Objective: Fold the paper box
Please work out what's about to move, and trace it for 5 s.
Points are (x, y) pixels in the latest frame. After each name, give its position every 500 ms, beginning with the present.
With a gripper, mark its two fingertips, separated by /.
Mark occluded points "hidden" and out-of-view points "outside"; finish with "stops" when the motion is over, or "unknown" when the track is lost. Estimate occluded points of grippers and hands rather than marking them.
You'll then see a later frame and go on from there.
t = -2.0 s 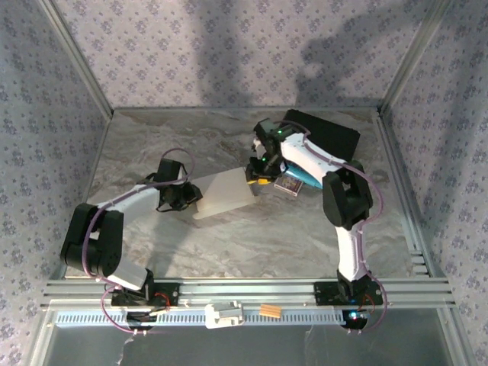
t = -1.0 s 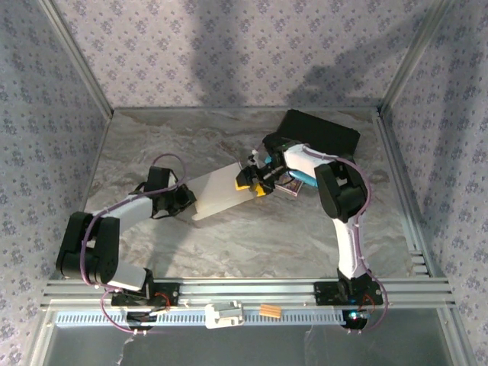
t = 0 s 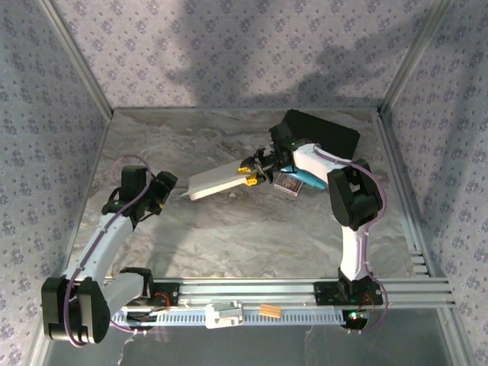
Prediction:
white paper box: (220, 180) (223, 184) (225, 188) (227, 190) (227, 190) (219, 188) (208, 196) (205, 197) stops
robot's left gripper: (165, 199)/(175, 181) (186, 211)/(186, 188) (199, 205)/(196, 188) (200, 204)/(198, 192) (202, 201)/(201, 193) (191, 201)/(189, 193) (182, 207)/(181, 200) (178, 208)/(177, 201) stops
robot's right gripper: (238, 174)/(242, 181) (244, 184)/(247, 190) (248, 184)/(251, 190) (248, 184)/(251, 190) (249, 183)/(253, 190) (267, 166)/(278, 177) (241, 173)/(254, 166) (239, 180)/(247, 173) (236, 180)/(241, 175) (236, 180)/(239, 178) (237, 179)/(237, 179)

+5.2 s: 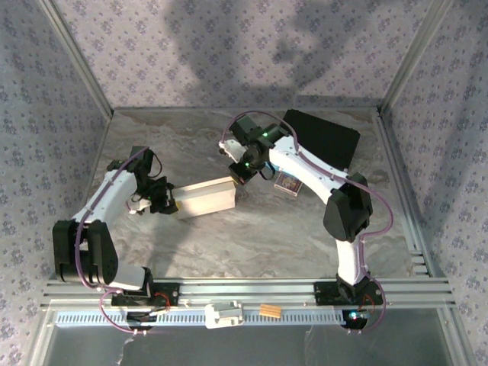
robot's left gripper: (179, 209)/(178, 202) (179, 210)/(178, 203) (179, 210)/(178, 203) (179, 210)/(178, 203) (179, 210)/(178, 203) (179, 210)/(179, 203) (172, 213)/(171, 194) (148, 196)/(154, 186) (159, 187)/(171, 186) (162, 187)/(172, 189) (161, 184)/(174, 188)

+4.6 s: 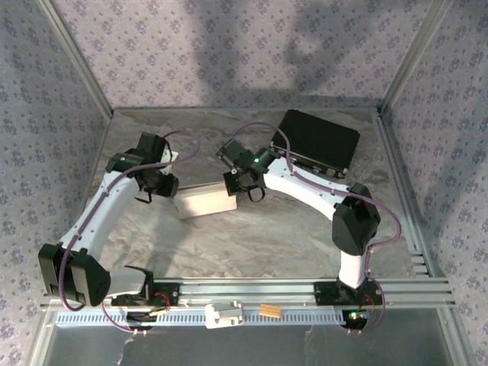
robot's left gripper: (163, 187)/(173, 189) (160, 187)/(173, 191) (163, 187)/(174, 191) (167, 186)/(171, 187) (172, 185)/(173, 185) (177, 196)/(178, 196) (175, 195)/(182, 194) (166, 186)/(174, 187) (166, 179)/(174, 182) (166, 187)/(174, 190) (167, 183)/(174, 186)

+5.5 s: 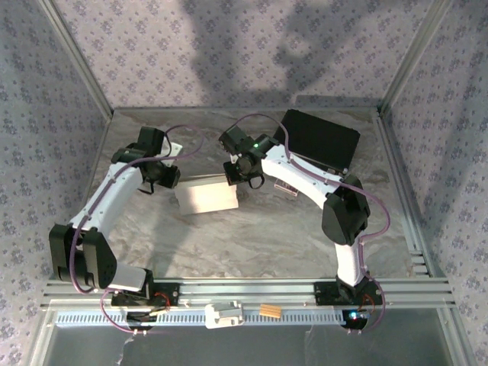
white paper box: (206, 194) (206, 194) (208, 195) (209, 196) (208, 198) (209, 212) (214, 236) (215, 235) (214, 233) (213, 230) (210, 230)
robot's left gripper: (168, 177)/(175, 179) (167, 176)/(175, 179) (164, 180)/(174, 184) (165, 185)/(173, 188) (164, 181)/(176, 185) (176, 190)/(185, 174) (180, 212)/(180, 192) (194, 238)/(198, 228) (195, 237)/(197, 228) (191, 231)/(197, 216) (174, 229)/(186, 213)
robot's right gripper: (236, 178)/(236, 178) (236, 178)/(236, 178) (238, 177)/(238, 177) (240, 176)/(240, 176) (239, 176)/(239, 176) (235, 186)/(236, 186) (240, 185)/(240, 185) (244, 200)/(249, 200) (235, 212)/(248, 214) (241, 218)/(255, 223) (240, 219)/(251, 224)

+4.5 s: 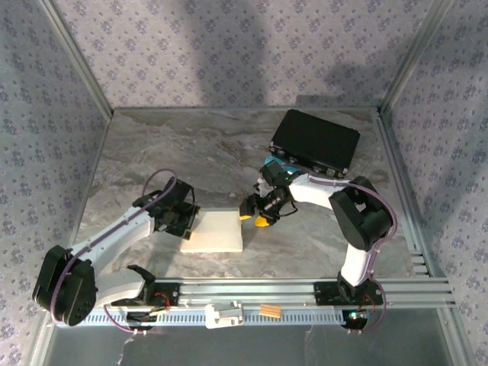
white paper box: (213, 230) (210, 230) (209, 229) (208, 224) (207, 214) (207, 211) (206, 211) (205, 210) (205, 210) (204, 208) (207, 200)
robot's left gripper: (191, 231)/(197, 215) (174, 230)/(186, 213) (173, 238)/(187, 228) (180, 228)/(187, 221) (181, 220)/(182, 218) (181, 220)/(182, 219) (180, 221)/(180, 220) (179, 222)/(179, 222) (180, 223)/(180, 223) (179, 224)/(179, 224) (175, 225)/(177, 219)
robot's right gripper: (241, 218)/(255, 223) (240, 219)/(251, 223) (237, 218)/(248, 222) (235, 219)/(246, 226) (232, 208)/(241, 216) (238, 196)/(248, 202) (230, 200)/(240, 206) (227, 200)/(236, 205) (227, 195)/(237, 200) (218, 201)/(226, 206) (219, 196)/(224, 198)

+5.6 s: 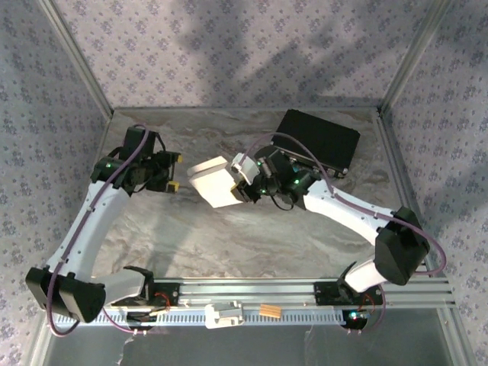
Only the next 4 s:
white paper box: (217, 182) (209, 184) (207, 185) (208, 186) (207, 188) (201, 193) (201, 196) (207, 198) (209, 199)
robot's left gripper: (177, 183)/(179, 163) (183, 187)/(184, 166) (188, 191)/(188, 174) (183, 190)/(183, 181) (177, 182)/(178, 174) (176, 189)/(177, 181) (172, 196)/(173, 189) (180, 195)/(182, 187) (182, 196)/(183, 188)
robot's right gripper: (233, 189)/(238, 183) (226, 193)/(230, 184) (221, 194)/(225, 186) (222, 194)/(232, 180) (242, 179)/(257, 176) (231, 175)/(243, 171) (226, 187)/(241, 180) (243, 186)/(253, 208) (230, 184)/(235, 206)

